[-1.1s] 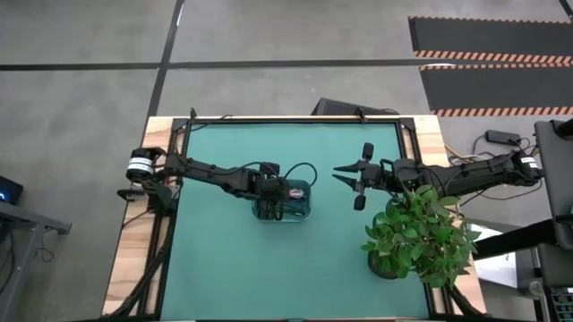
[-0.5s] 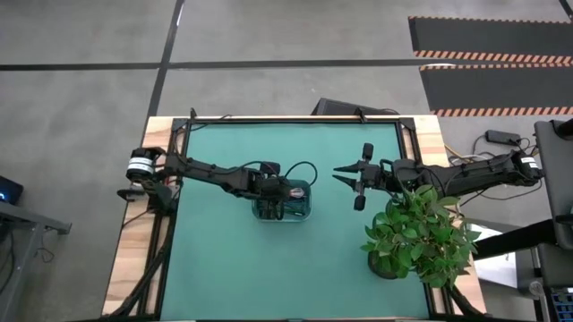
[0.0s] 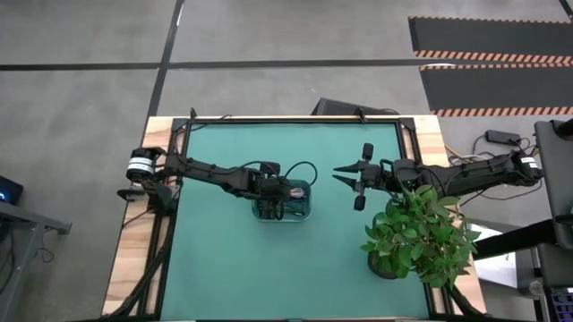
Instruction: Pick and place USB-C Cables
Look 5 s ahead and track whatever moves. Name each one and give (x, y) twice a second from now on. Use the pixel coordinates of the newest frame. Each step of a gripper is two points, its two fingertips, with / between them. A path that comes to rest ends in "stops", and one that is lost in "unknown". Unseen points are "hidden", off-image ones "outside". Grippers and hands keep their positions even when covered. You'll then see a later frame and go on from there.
robot's left gripper: (281, 191)/(281, 193) (281, 191)/(281, 193) (281, 191)/(281, 193) (281, 186)/(280, 194) (282, 191)/(282, 200) (282, 199)/(281, 208) (274, 206)/(274, 210) (261, 202)/(261, 203) (251, 196)/(251, 198) stops
robot's right gripper: (332, 175)/(333, 170) (332, 175)/(333, 170) (332, 175)/(333, 170) (332, 175)/(333, 170) (332, 175)/(333, 170) (333, 177)/(334, 172) (343, 181)/(344, 176) (351, 183)/(351, 178) (353, 165)/(354, 161) (358, 147)/(360, 146) (360, 147)/(361, 145)

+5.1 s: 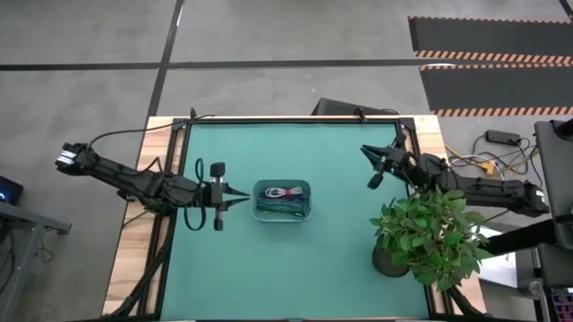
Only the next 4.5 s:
robot's left gripper: (249, 196)/(249, 197) (240, 191)/(240, 192) (227, 186)/(227, 188) (216, 182)/(216, 183) (222, 184)/(222, 185) (225, 185)/(225, 186) (227, 187)/(228, 188) (229, 189)/(229, 190) stops
robot's right gripper: (361, 148)/(362, 146) (365, 157)/(365, 155) (368, 162)/(368, 160) (365, 168)/(366, 166) (369, 170)/(370, 168) (363, 174)/(363, 172) stops

